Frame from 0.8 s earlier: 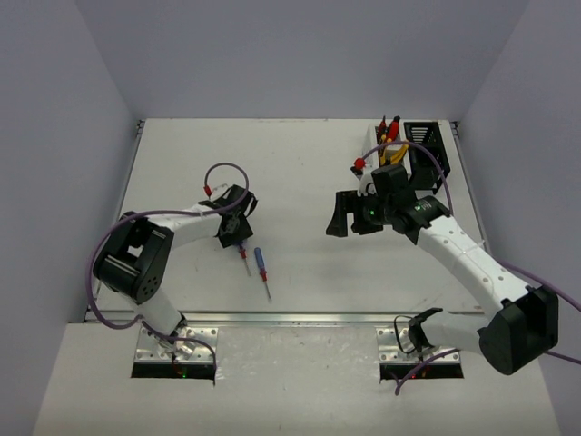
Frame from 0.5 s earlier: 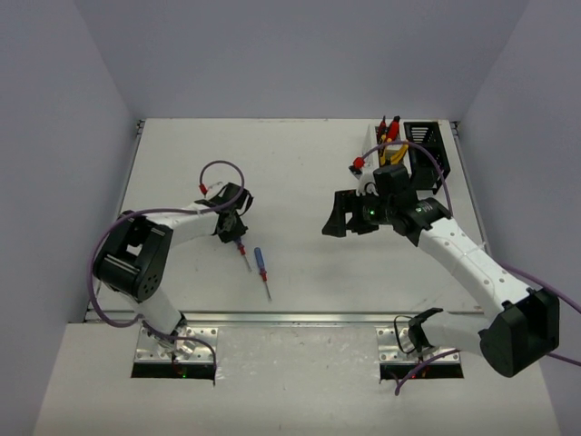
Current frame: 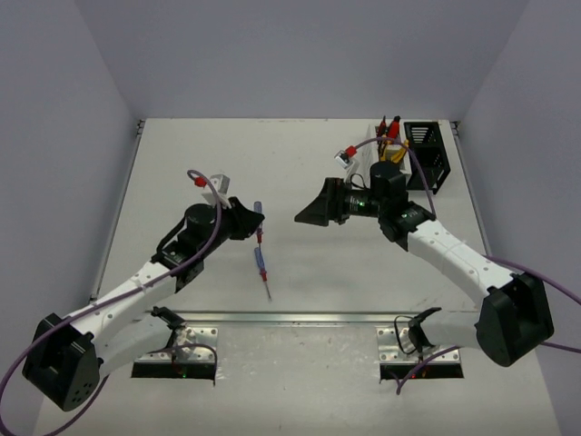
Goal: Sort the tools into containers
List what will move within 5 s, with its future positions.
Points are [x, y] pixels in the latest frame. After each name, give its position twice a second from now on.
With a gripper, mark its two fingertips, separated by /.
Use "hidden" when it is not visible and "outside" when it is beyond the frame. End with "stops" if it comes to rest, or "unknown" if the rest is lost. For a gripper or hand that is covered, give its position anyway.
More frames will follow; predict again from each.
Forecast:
blue and red screwdriver: [259, 230] [277, 242] [278, 242] [312, 217] hidden hidden hidden [421, 157] hidden hidden [421, 157]
blue and red screwdriver: [263, 272] [263, 272] [263, 272] [263, 272] [263, 272] [263, 272] [263, 272] [263, 272] [263, 272] [269, 270] [279, 275]
robot's left gripper: [258, 215]/[260, 215] [281, 226]/[283, 228] [280, 226]/[282, 228] [250, 197]/[275, 203] [229, 238]/[257, 236] [236, 247]/[263, 246] [241, 250]/[267, 250] [238, 257]/[264, 255] [245, 268]/[272, 266] [268, 261]/[271, 261] [279, 269]/[282, 269]
robot's right gripper: [296, 218]/[307, 215] [279, 209]/[290, 207] [276, 218]/[276, 218] [328, 186]/[332, 186] [455, 118]/[458, 120] [448, 120]/[451, 121] [443, 125]/[447, 127] [430, 118]/[459, 130] [404, 123]/[436, 133] [357, 186]/[383, 189] [310, 233]/[326, 238]

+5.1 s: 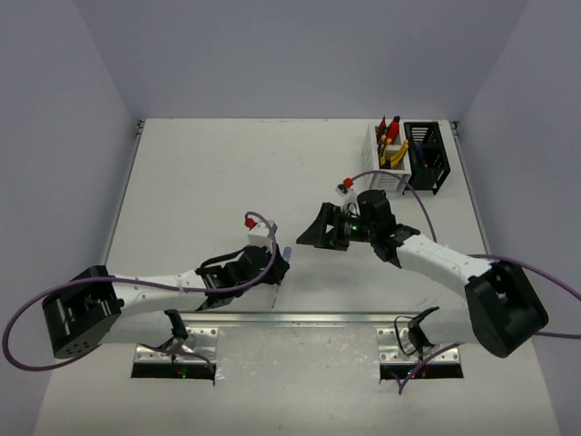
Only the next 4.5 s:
blue and red screwdriver: [281, 276] [299, 254] [314, 237] hidden hidden hidden hidden hidden [417, 154] [417, 154]
robot's left gripper: [285, 263]/[288, 264] [296, 248]/[299, 250] [271, 231]/[301, 235] [236, 231]/[270, 240] [234, 239]/[268, 249] [233, 238]/[266, 248] [232, 238]/[266, 248] [212, 229]/[248, 229] [174, 206]/[207, 194] [170, 207]/[205, 198]
robot's right gripper: [298, 240]/[313, 245] [286, 243]/[288, 243] [341, 182]/[345, 183] [430, 119]/[434, 121] [431, 115]/[436, 116] [433, 110]/[438, 110] [424, 113]/[444, 115] [409, 115]/[447, 120] [393, 210]/[430, 209] [391, 223]/[427, 221]

